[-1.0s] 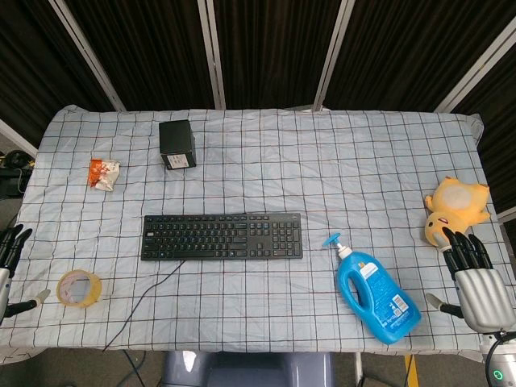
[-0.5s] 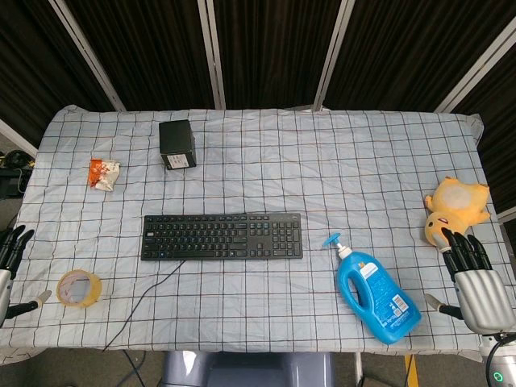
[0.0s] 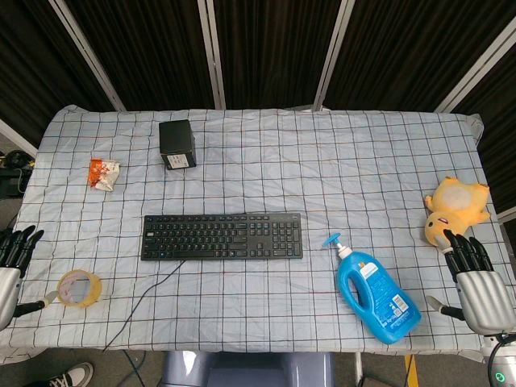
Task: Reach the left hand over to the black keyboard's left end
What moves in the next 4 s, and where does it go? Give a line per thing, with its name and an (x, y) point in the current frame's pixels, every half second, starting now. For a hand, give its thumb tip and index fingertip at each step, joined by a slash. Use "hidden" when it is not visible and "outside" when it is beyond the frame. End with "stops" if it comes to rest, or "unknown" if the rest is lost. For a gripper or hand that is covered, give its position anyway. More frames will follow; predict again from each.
left robot hand: (57, 293)/(43, 231) (65, 268)/(61, 221) (81, 256)/(97, 221) (107, 261)/(123, 234) (128, 266)/(143, 240) (132, 264)/(147, 239) (135, 264)/(150, 238) (137, 266)/(154, 238) (139, 266)/(155, 238)

